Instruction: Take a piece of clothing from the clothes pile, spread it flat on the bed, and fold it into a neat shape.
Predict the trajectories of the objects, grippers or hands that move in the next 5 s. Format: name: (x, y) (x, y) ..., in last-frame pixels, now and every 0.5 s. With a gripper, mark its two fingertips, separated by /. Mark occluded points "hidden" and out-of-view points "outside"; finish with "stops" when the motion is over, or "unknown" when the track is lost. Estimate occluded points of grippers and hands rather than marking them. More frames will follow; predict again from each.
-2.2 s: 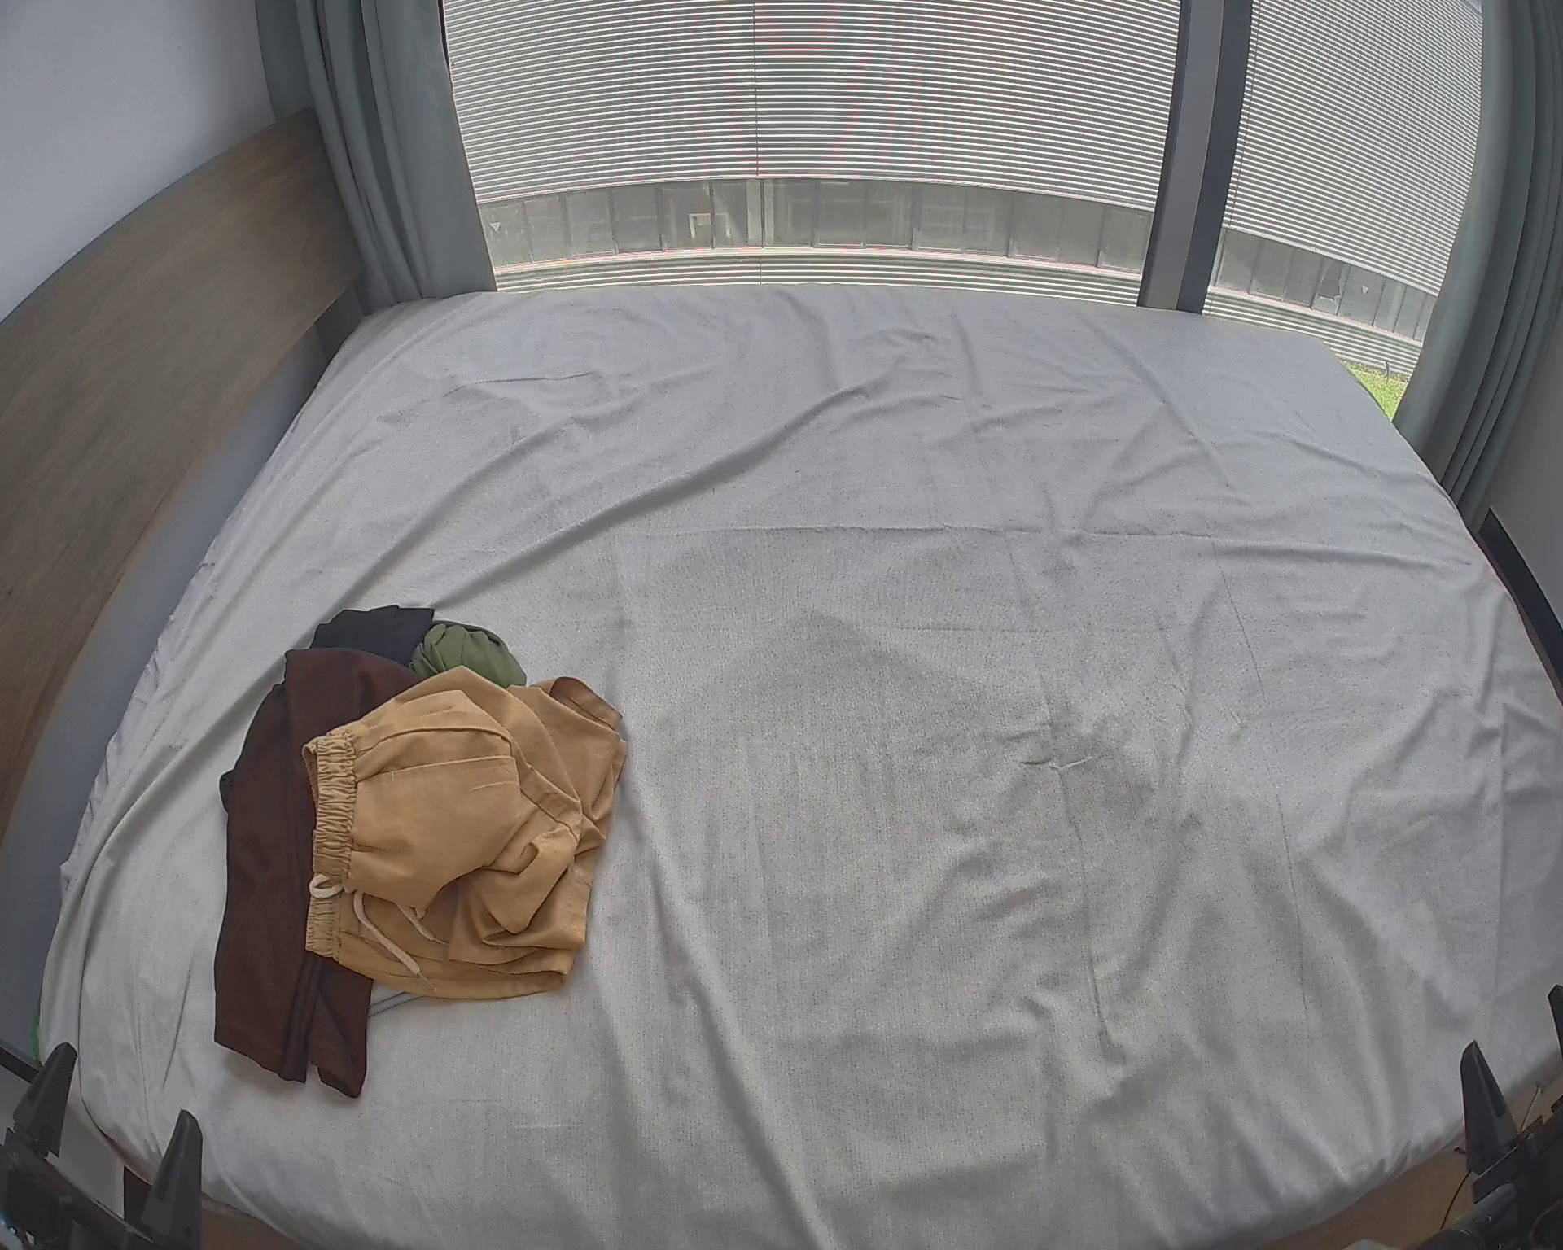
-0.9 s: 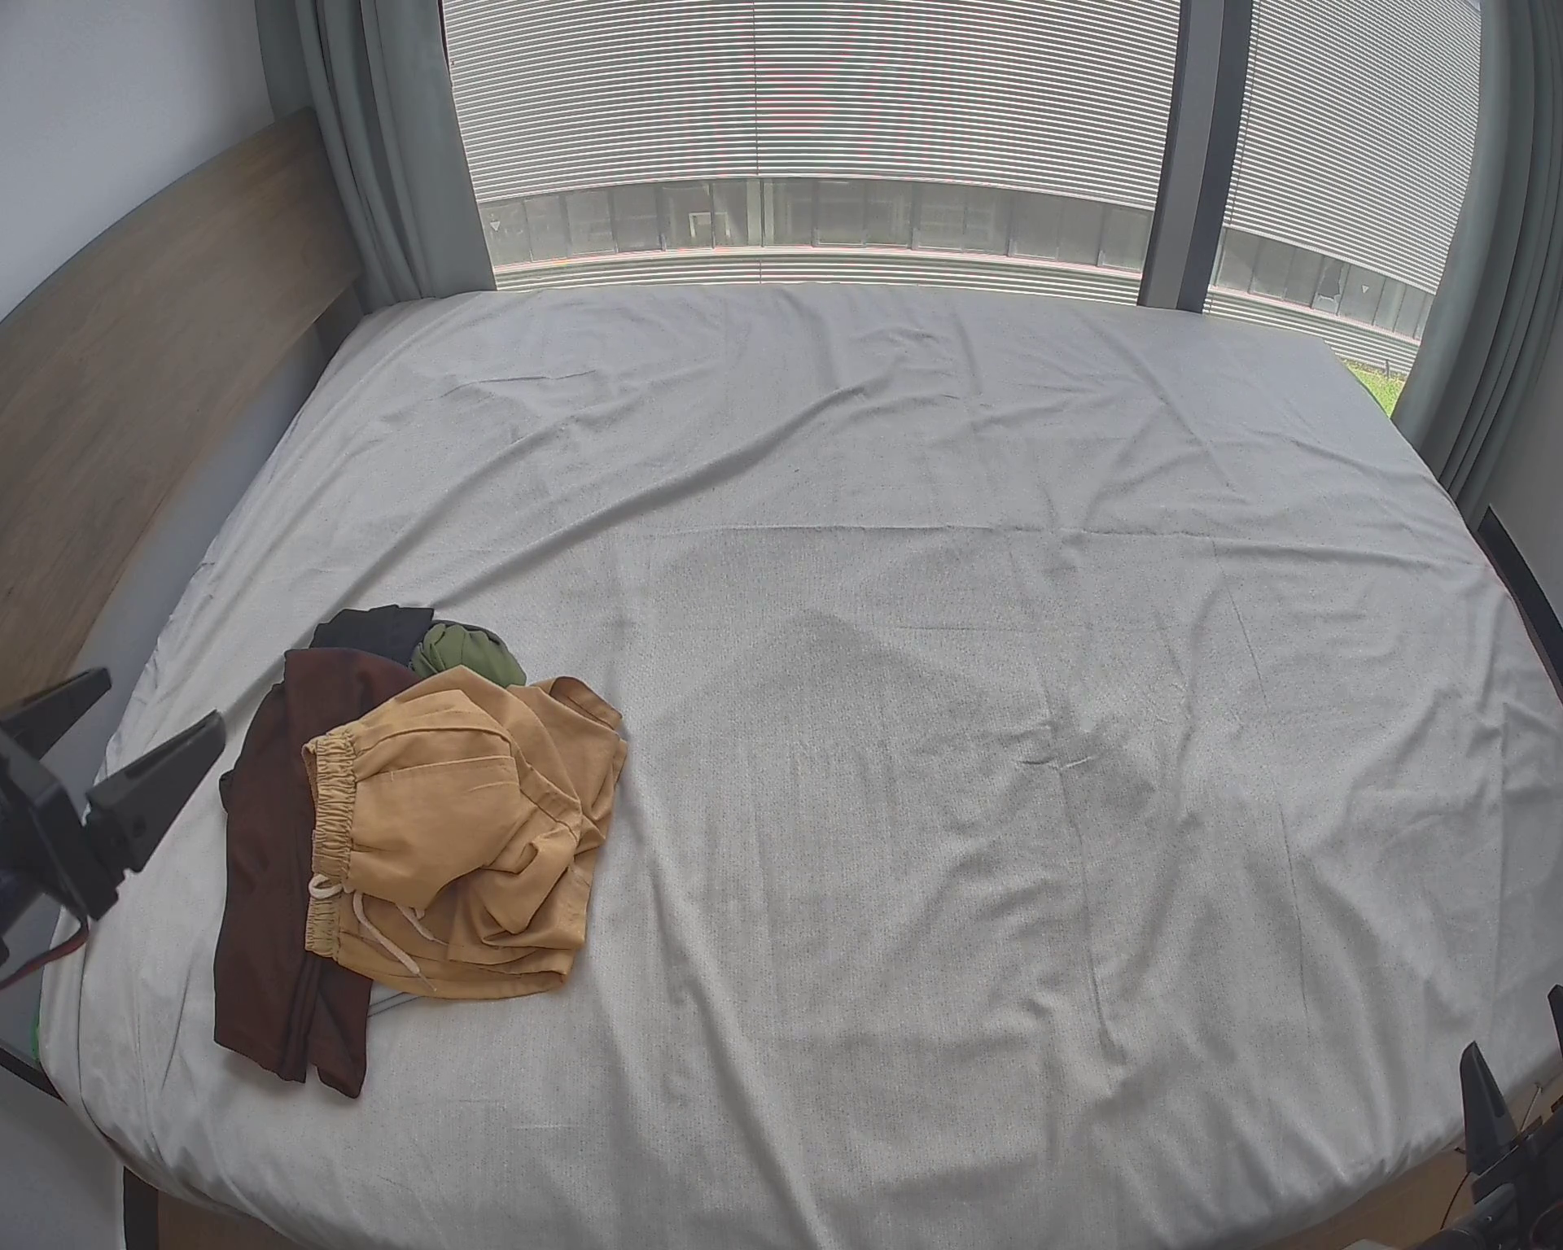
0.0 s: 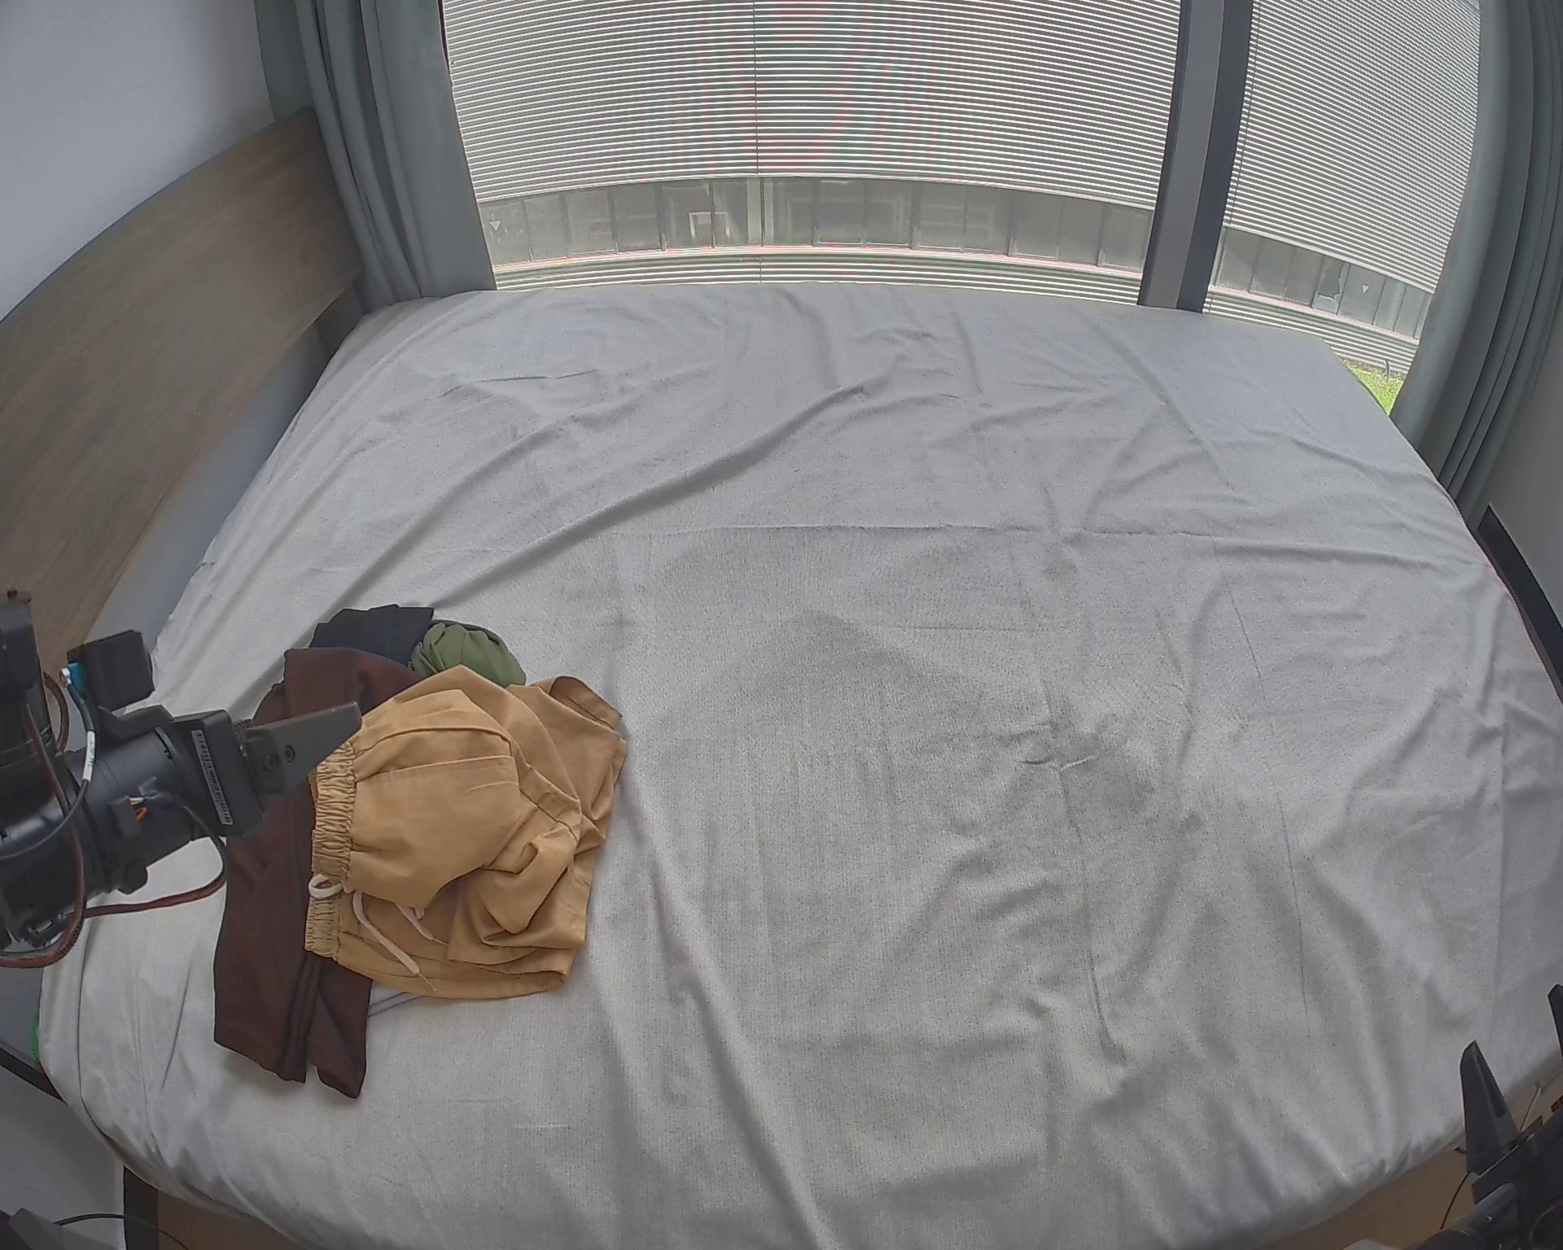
tan drawstring shorts: (464, 835) (464, 835) (464, 835) (464, 835) (464, 835) (465, 834) (466, 833) (468, 829) (471, 822) (495, 812) (525, 801)
robot's left gripper: (252, 722)/(352, 710) (277, 744)/(373, 729) (293, 763)/(386, 744) (314, 775)/(405, 756) (320, 786)/(407, 764) (349, 773)/(434, 745) (394, 759)/(400, 757) (444, 694)/(449, 691) (468, 659)/(473, 655) (500, 655)/(505, 652) (589, 610)/(595, 607)

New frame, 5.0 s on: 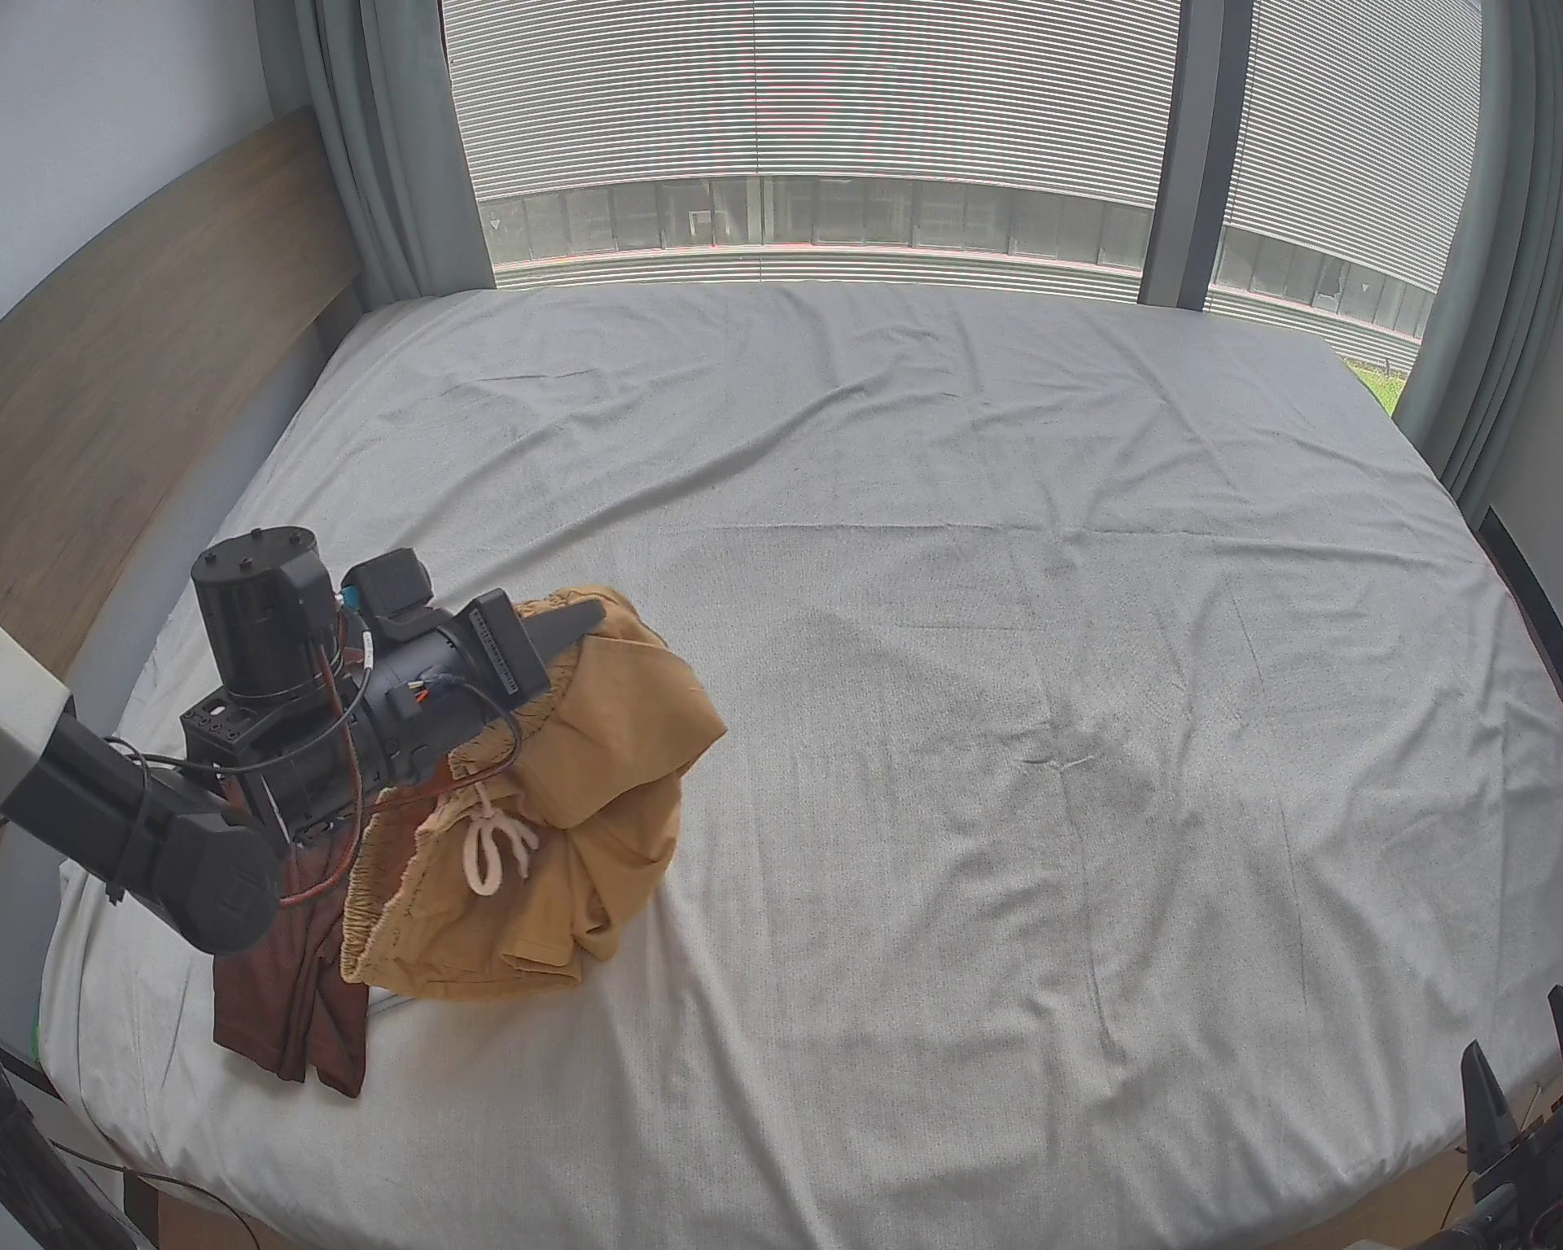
tan drawstring shorts: (525, 801) (627, 775) (707, 749) (832, 702) (952, 676) (819, 728) (763, 777) (756, 771) (750, 764) (739, 759) (733, 757)
robot's left gripper: (589, 610)/(595, 607) (683, 558)/(689, 554) (789, 498)/(796, 493) (907, 404)/(913, 397) (975, 232)/(977, 218) (783, 403)/(786, 396) (747, 498)/(751, 493) (700, 494)/(705, 489) (682, 468)/(686, 464) (655, 457)/(659, 453) (640, 458)/(644, 453)
robot's right gripper: (1479, 1037)/(1557, 985) (1479, 1037)/(1557, 985) (1479, 1037)/(1557, 985) (1479, 1037)/(1558, 985) (1479, 1037)/(1558, 985) (1479, 1037)/(1557, 985) (1479, 1037)/(1558, 985) (1478, 1037)/(1558, 984) (1508, 1012)/outside outside (1432, 661)/(1476, 648)

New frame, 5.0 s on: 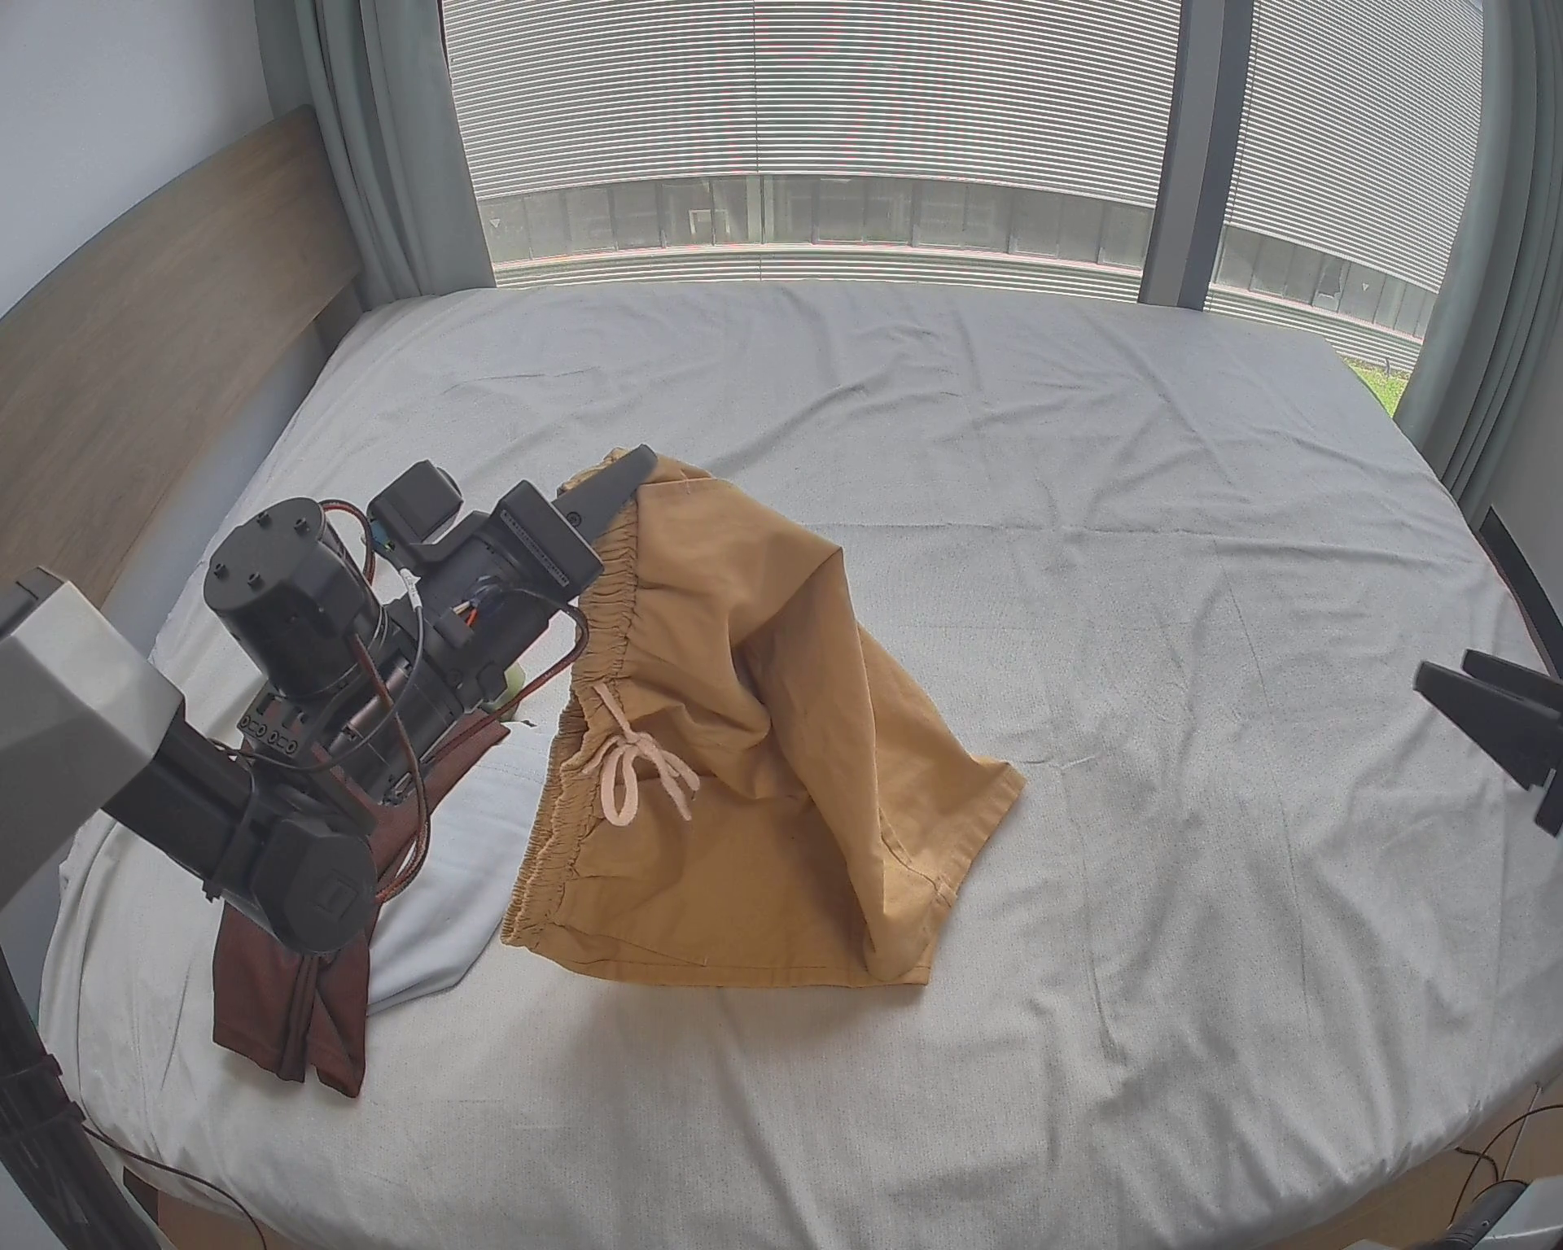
robot's left gripper: (640, 458)/(644, 453) (625, 463)/(630, 459) (617, 467)/(621, 463) (613, 468)/(617, 464) (608, 471)/(612, 467) (604, 471)/(608, 467) (600, 468)/(604, 464) (599, 475)/(603, 472) stops
robot's right gripper: (1432, 661)/(1476, 648) (1206, 658)/(1277, 672) (1097, 698)/(1174, 716) (1023, 776)/(1103, 791) (962, 803)/(1042, 827) (913, 853)/(994, 881) (867, 861)/(947, 895) (856, 836)/(932, 873) (847, 815)/(924, 852) (824, 825)/(900, 859) (841, 829)/(884, 848)

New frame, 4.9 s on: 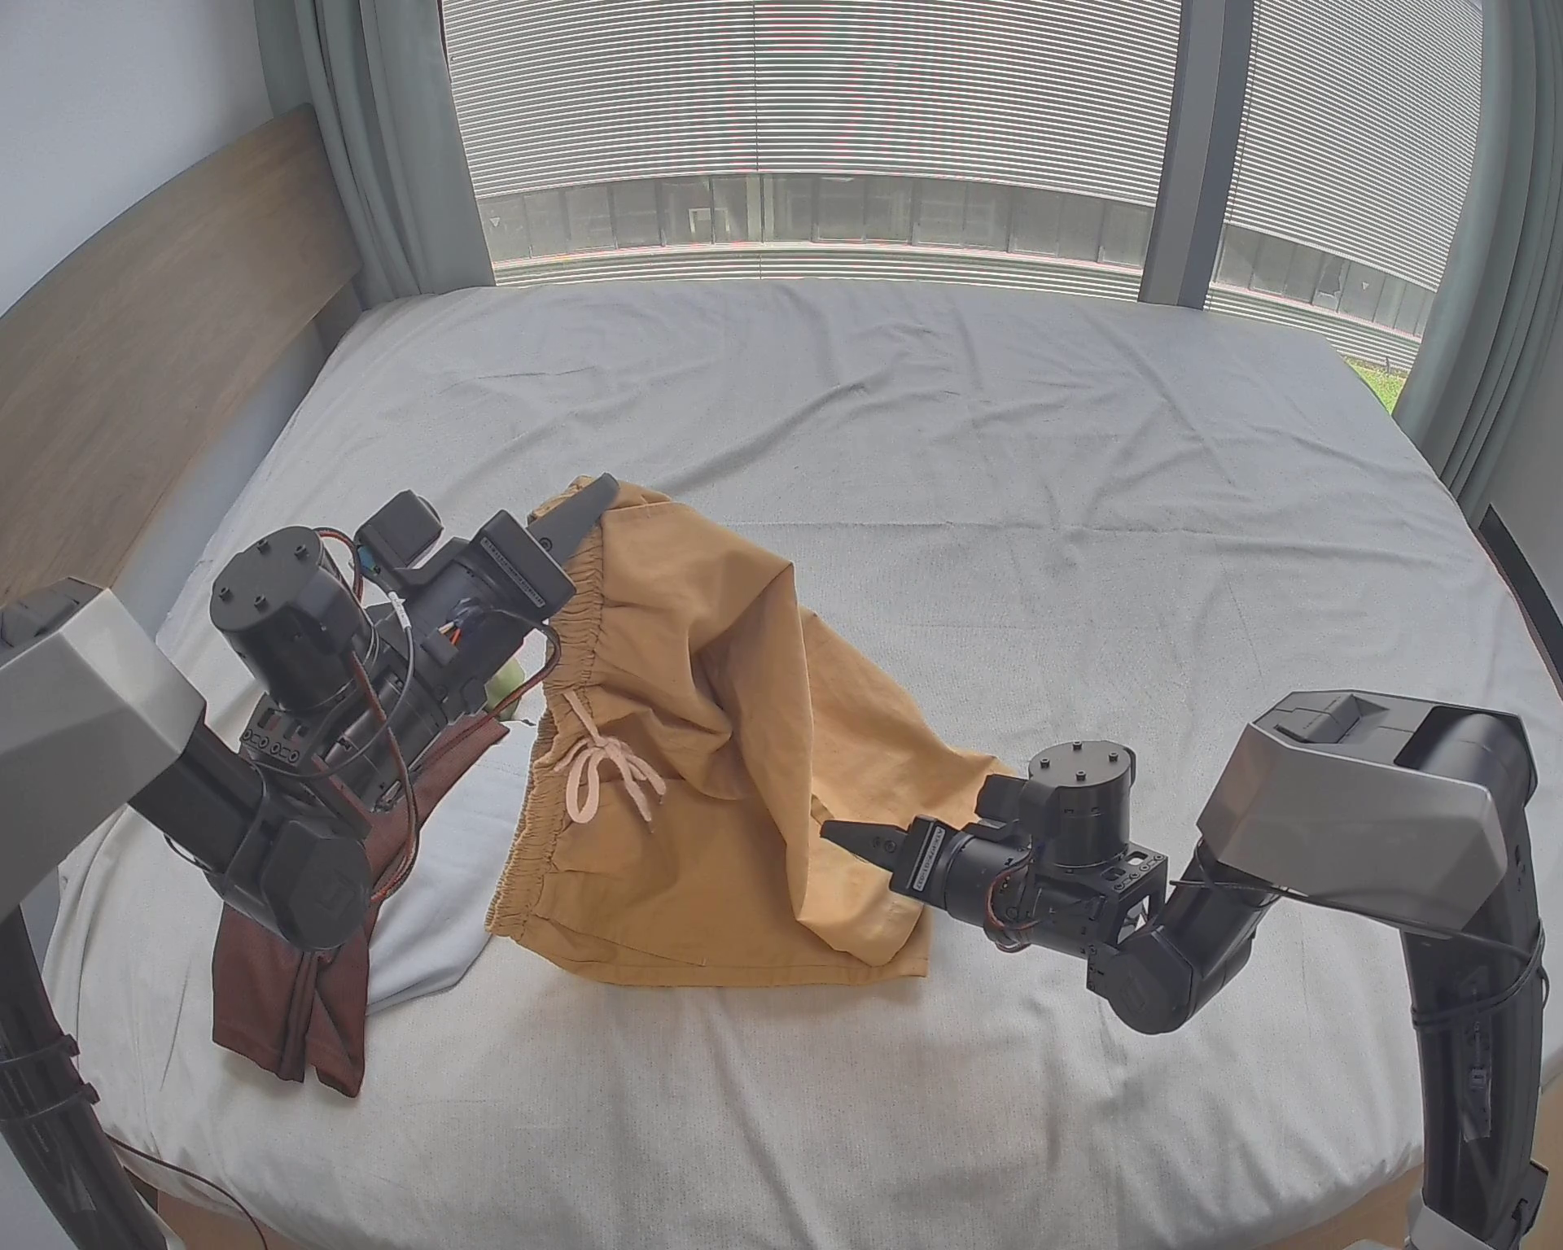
robot's left gripper: (604, 486)/(608, 482) (602, 482)/(606, 479) (602, 481)/(606, 477) (599, 479)/(603, 475) (598, 479)/(602, 476) (595, 478)/(600, 474) (585, 485)/(589, 481) (585, 484)/(589, 480) (585, 484)/(589, 481) (585, 483)/(589, 479) (580, 506)/(584, 502)
robot's right gripper: (827, 820)/(894, 849) (869, 841)/(873, 842) (879, 839)/(888, 843) (818, 831)/(887, 859) (860, 832)/(864, 834) (900, 771)/(903, 773) (960, 692)/(963, 694) (900, 723)/(957, 757) (886, 764)/(945, 794) (918, 780)/(922, 782) (991, 667)/(993, 669)

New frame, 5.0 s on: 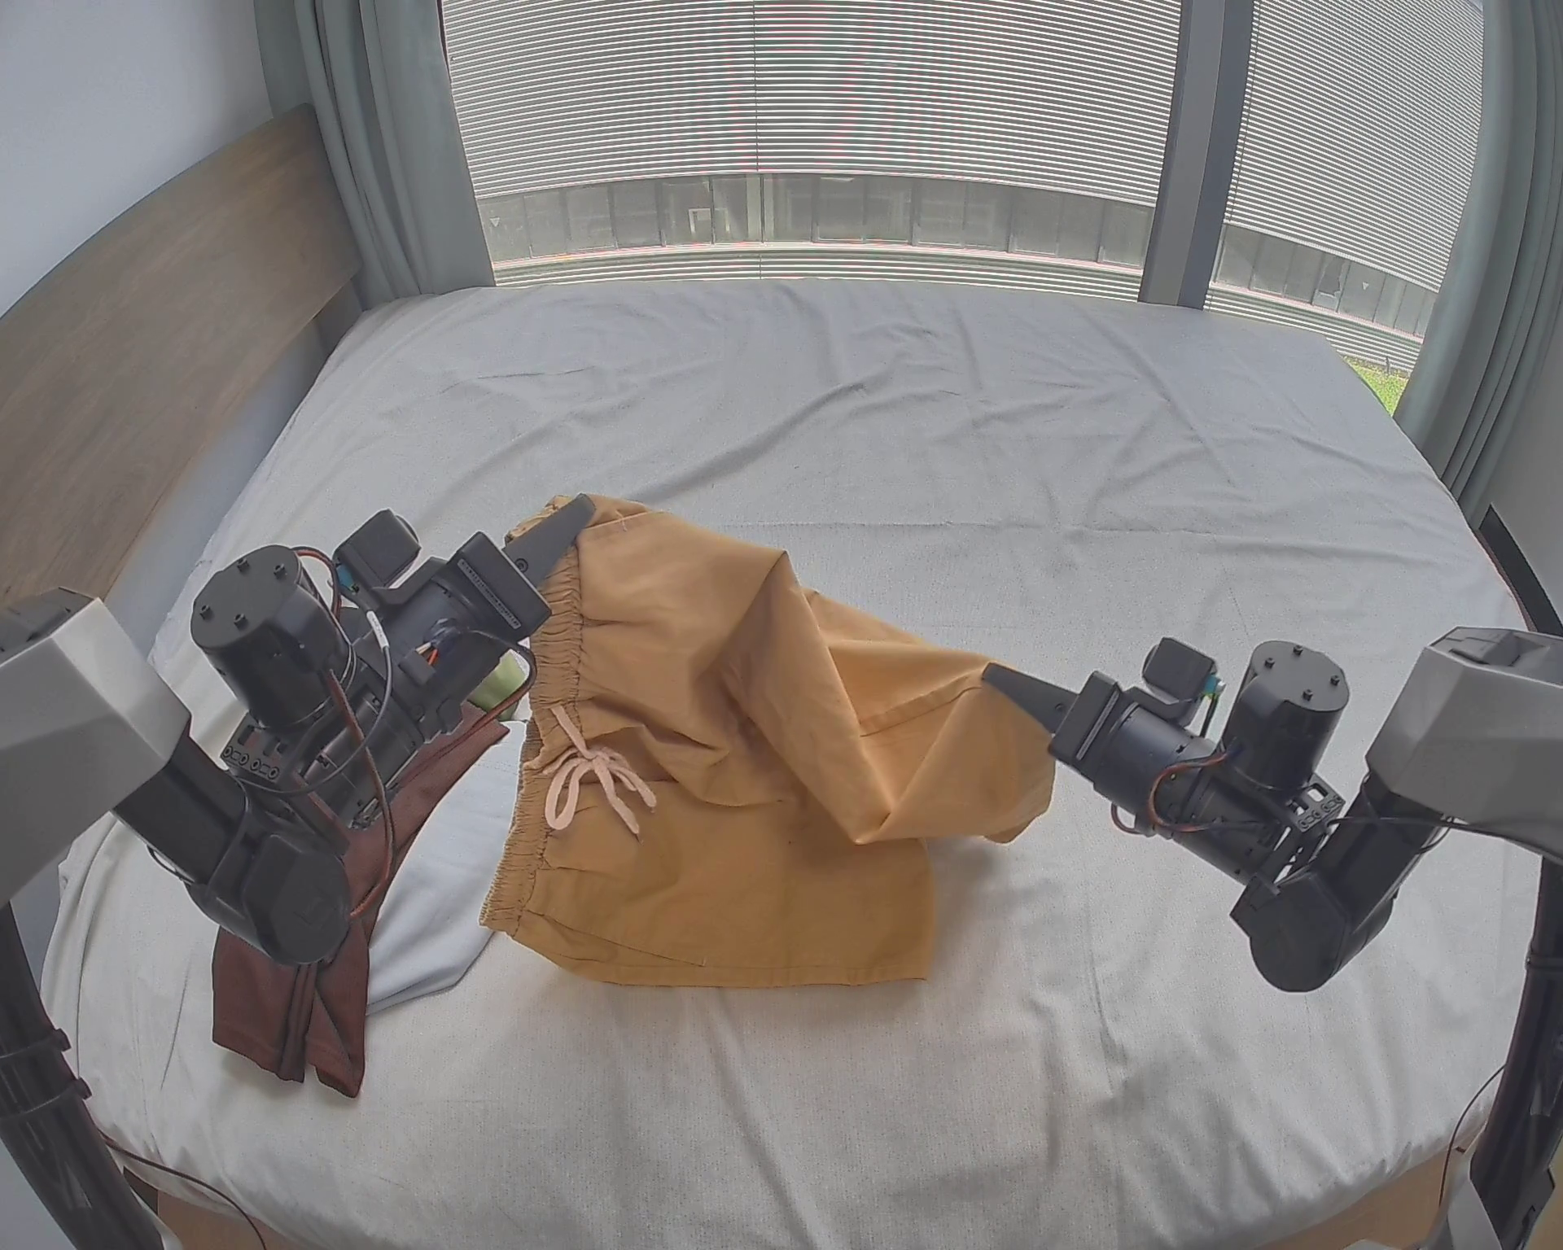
tan drawstring shorts: (738, 749) (762, 732) (779, 720) (789, 723) (797, 724) (799, 718) (796, 710) (789, 708) (784, 708) (776, 714) (768, 719)
robot's left gripper: (580, 506)/(584, 502) (543, 526)/(547, 523) (520, 533)/(525, 530) (508, 556)/(512, 554) (505, 591)/(509, 590) (503, 576)/(508, 576) (505, 531)/(511, 529) (528, 507)/(533, 506) (541, 503)/(546, 502) stops
robot's right gripper: (991, 667)/(993, 669) (1069, 566)/(1071, 569) (1115, 526)/(1117, 529) (1145, 512)/(1146, 515) (1173, 503)/(1174, 507) (1189, 502)/(1190, 505) (1179, 521)/(1181, 523) (1130, 520)/(1132, 522) (1115, 507)/(1117, 509) (1091, 510)/(1093, 512) (1076, 521)/(1078, 523)

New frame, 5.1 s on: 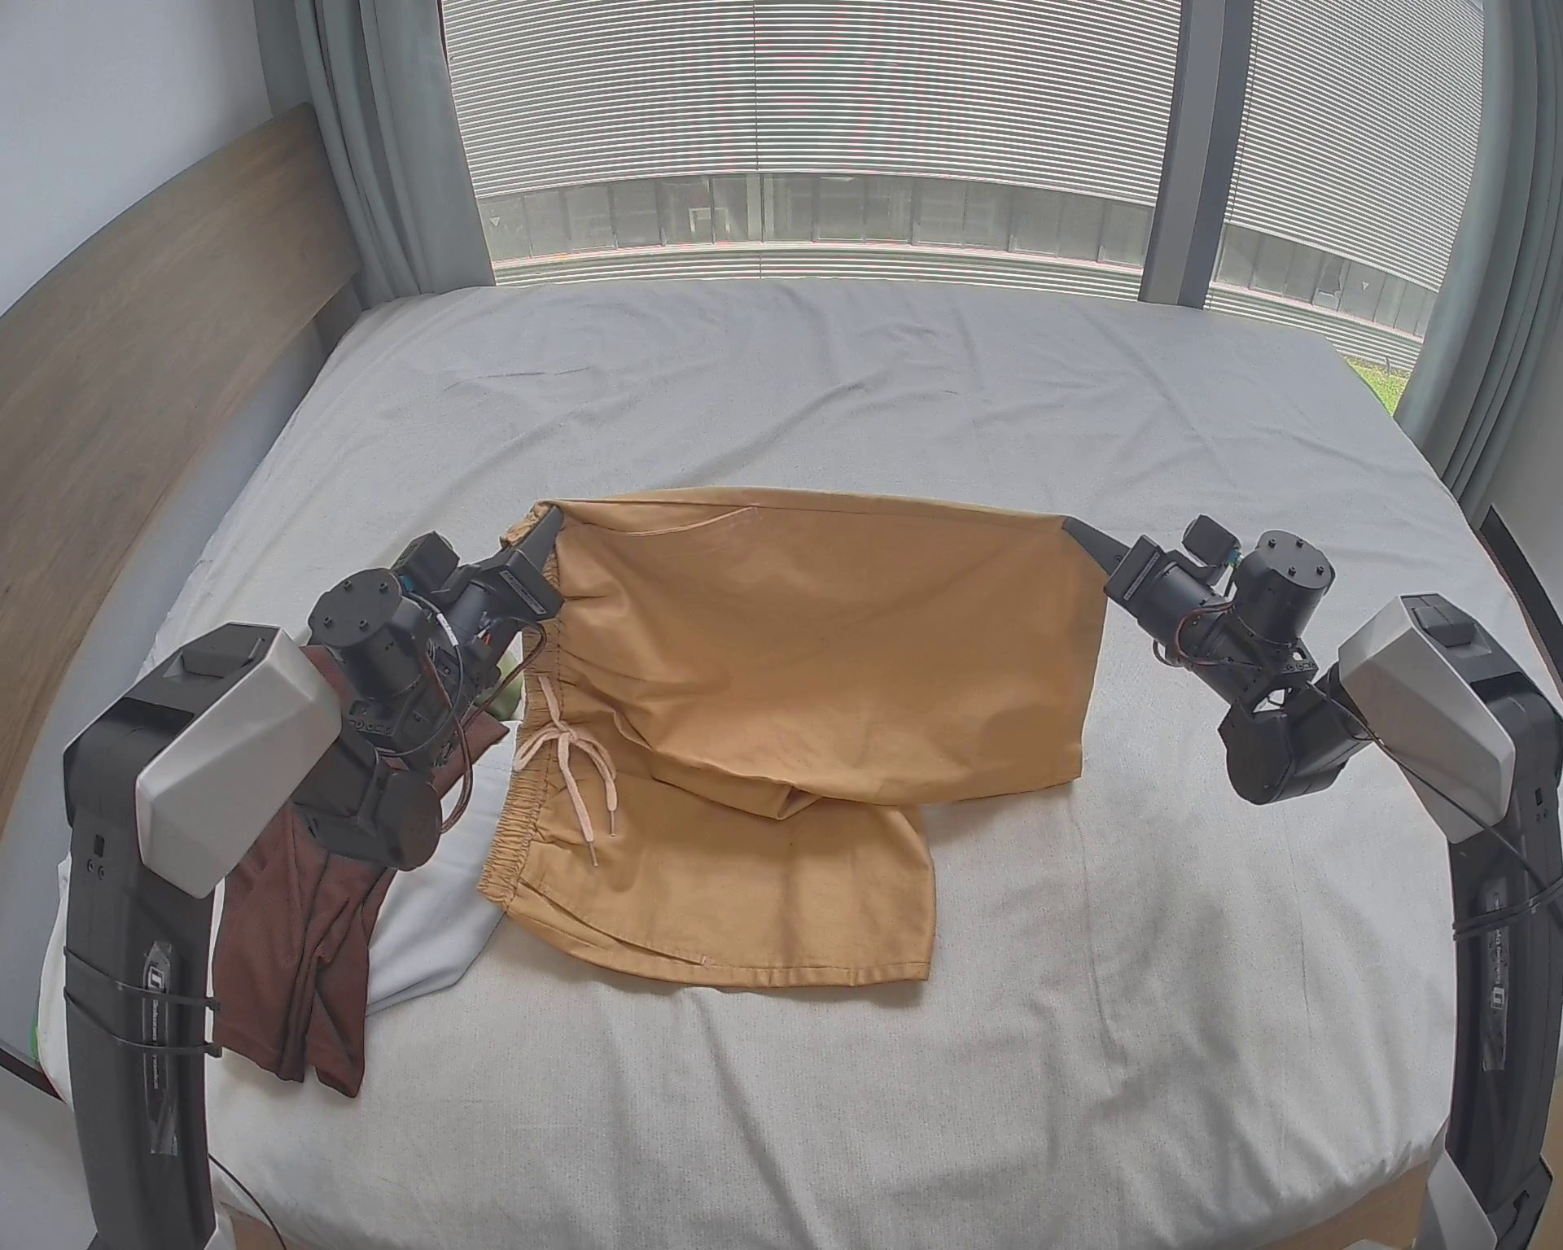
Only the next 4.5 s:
tan drawstring shorts: (767, 720) (740, 759) (740, 772) stops
robot's left gripper: (545, 514)/(551, 512) (516, 523)/(587, 495) (516, 604)/(592, 568) (482, 647)/(562, 610) (479, 671)/(557, 642) (488, 690)/(567, 663) stops
robot's right gripper: (1074, 519)/(1076, 520) (1051, 504)/(1091, 537) (1009, 631)/(1061, 649) (979, 753)/(1038, 758) (925, 845)/(987, 844) (886, 868)/(951, 864) (907, 872)/(913, 872) (934, 899)/(938, 898) (916, 875)/(965, 870) (854, 858)/(926, 851)

